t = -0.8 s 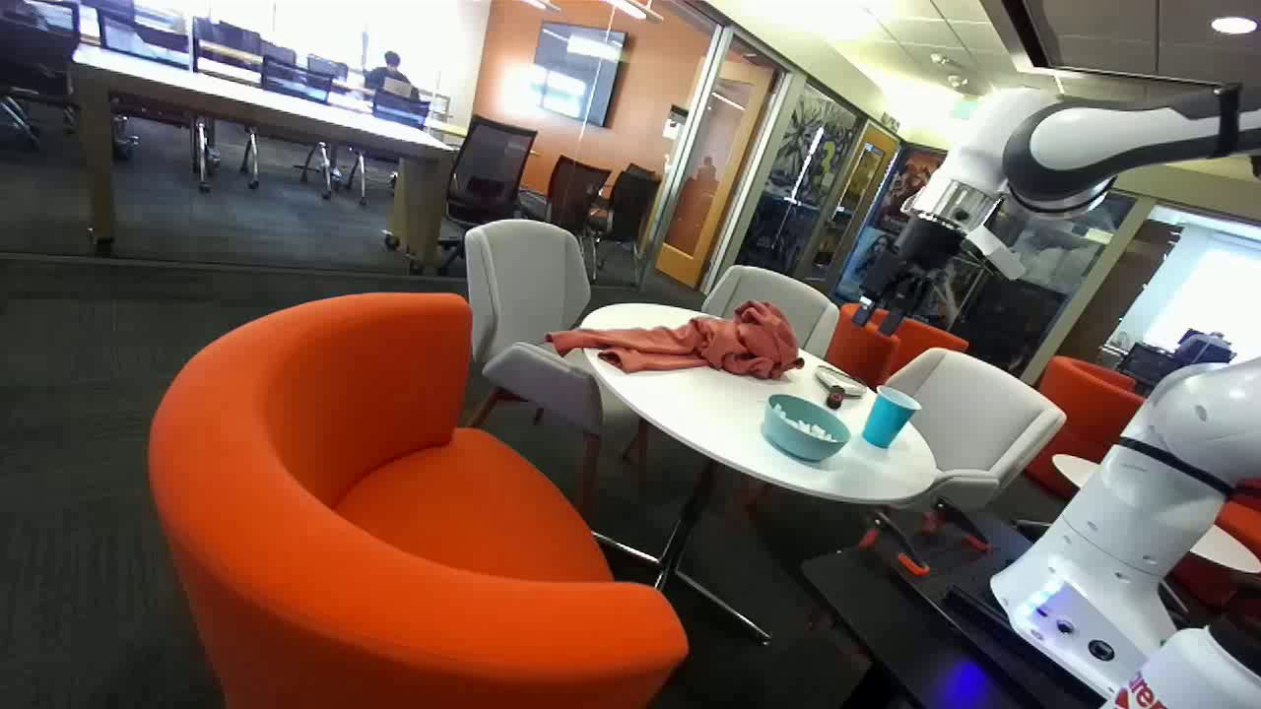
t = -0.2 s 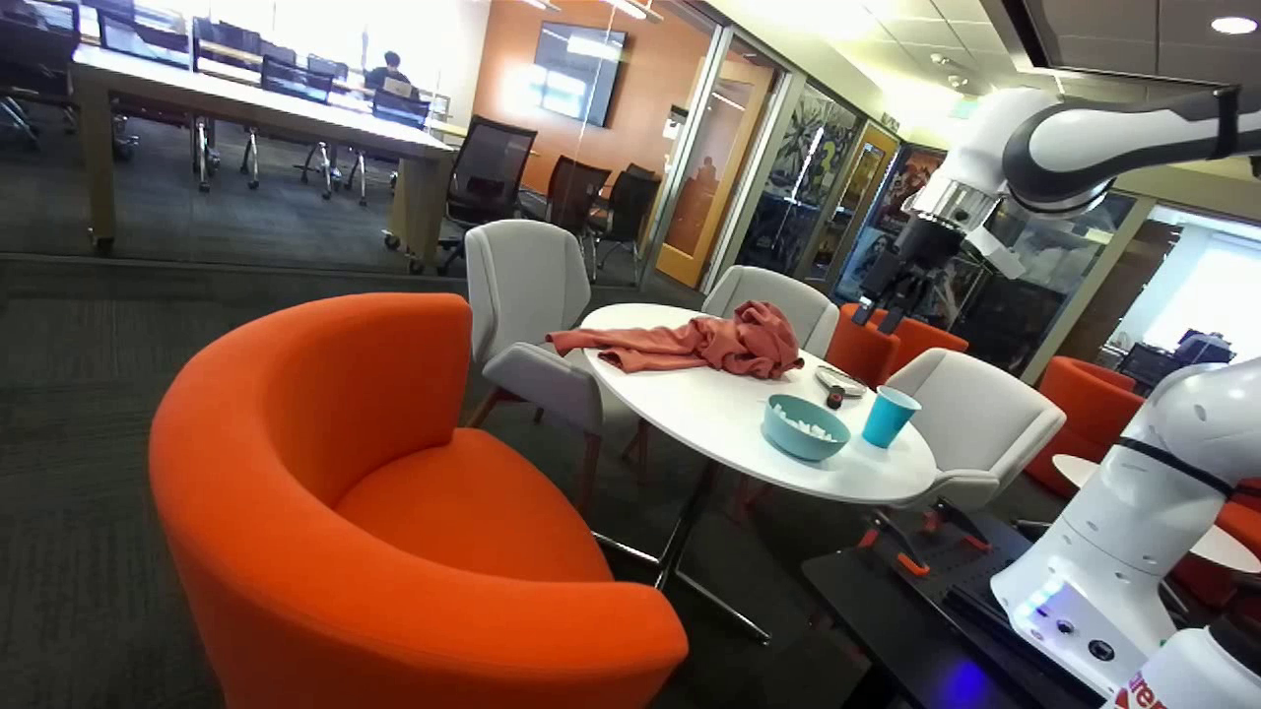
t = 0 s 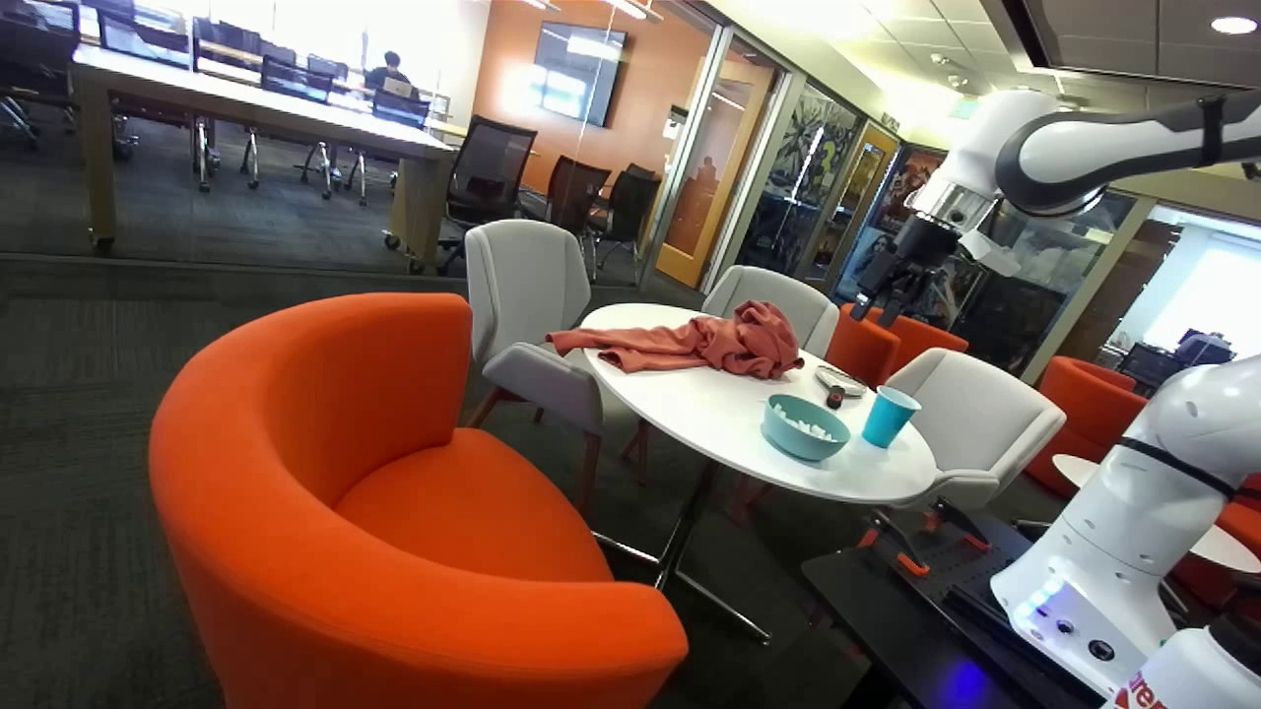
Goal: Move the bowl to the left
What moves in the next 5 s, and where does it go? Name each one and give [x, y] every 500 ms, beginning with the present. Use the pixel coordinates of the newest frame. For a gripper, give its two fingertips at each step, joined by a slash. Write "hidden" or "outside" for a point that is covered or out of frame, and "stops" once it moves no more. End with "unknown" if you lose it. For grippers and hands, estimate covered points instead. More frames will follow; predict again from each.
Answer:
teal bowl with white pieces: [806, 427] [806, 427] [806, 427] [806, 427] [806, 427] [806, 427] [806, 427] [803, 426] [801, 423] [796, 420] [759, 400]
gripper: [879, 324]/[854, 318] [878, 329]/[849, 328] [880, 362]/[851, 362] [874, 365]/[849, 368] [841, 384]/[824, 386] [827, 396]/[811, 398] [824, 400]/[809, 404] [827, 412]/[814, 418] [822, 423]/[818, 425] [810, 413]/[809, 413] [769, 376]/[768, 376]

